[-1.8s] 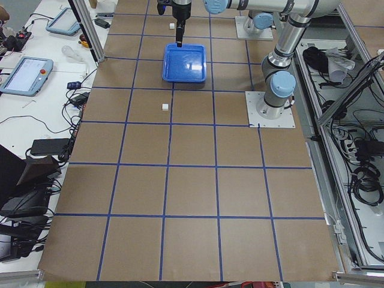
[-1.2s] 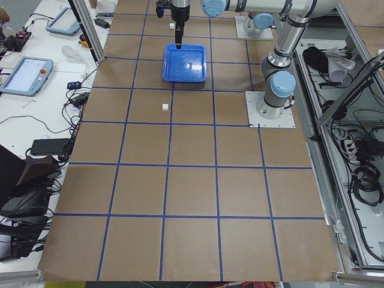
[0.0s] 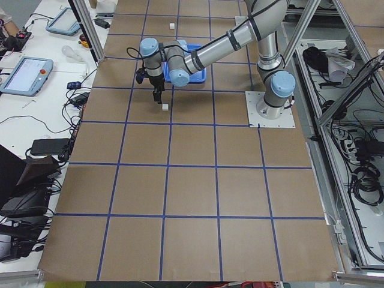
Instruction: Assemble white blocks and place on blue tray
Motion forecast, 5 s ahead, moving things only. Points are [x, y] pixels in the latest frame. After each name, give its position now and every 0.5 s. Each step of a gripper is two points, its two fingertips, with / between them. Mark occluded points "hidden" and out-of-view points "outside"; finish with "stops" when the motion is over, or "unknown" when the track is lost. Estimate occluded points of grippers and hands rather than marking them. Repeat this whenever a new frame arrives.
small white block: [165, 107] [165, 107] [165, 107] [165, 104] [164, 97] [166, 87] [174, 66] [179, 63] [184, 61] [185, 64] [185, 67]
robot's left gripper: [160, 104]/[163, 92] [163, 110]/[166, 99] [164, 111]/[166, 100] [164, 111]/[166, 103] [163, 108]/[164, 103] [164, 89]/[165, 85] [173, 69]/[173, 65] [183, 62]/[183, 59] [184, 64]/[184, 60] [185, 66]/[185, 62] [186, 68]/[186, 60]
robot's right gripper: outside outside outside outside [182, 2]/[171, 1] [178, 12]/[166, 11] [179, 19]/[168, 20] [181, 23]/[169, 25] [181, 25]/[169, 26] [181, 27]/[170, 28] [178, 28]/[172, 29]

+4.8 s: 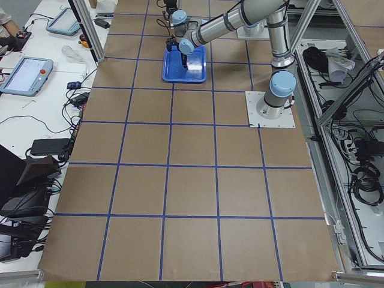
robot's left gripper: [186, 68]/[186, 62] [182, 66]/[182, 58] [179, 71]/[179, 65] [184, 71]/[184, 70] [186, 70]/[186, 70] [186, 69]/[186, 69] stops
robot's right gripper: [179, 28]/[172, 29] [176, 27]/[172, 28] [177, 22]/[172, 23] [184, 29]/[179, 29] [186, 41]/[181, 41] [187, 49]/[182, 49] [188, 55]/[183, 54] [189, 57]/[184, 57] stops

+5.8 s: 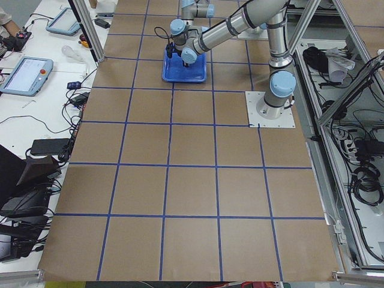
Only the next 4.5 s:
robot's left gripper: [187, 66]/[187, 66] [187, 66]/[187, 66] [187, 66]/[187, 66] [188, 66]/[188, 66] [181, 64]/[181, 63] [174, 65]/[174, 64] [173, 62]/[173, 59] [176, 55]/[177, 44] [182, 45]/[184, 34] [185, 44]/[187, 32]
robot's right gripper: [191, 61]/[186, 61] [194, 59]/[183, 59] [191, 51]/[179, 49] [187, 34]/[181, 29] [181, 10]/[181, 4] outside outside stops

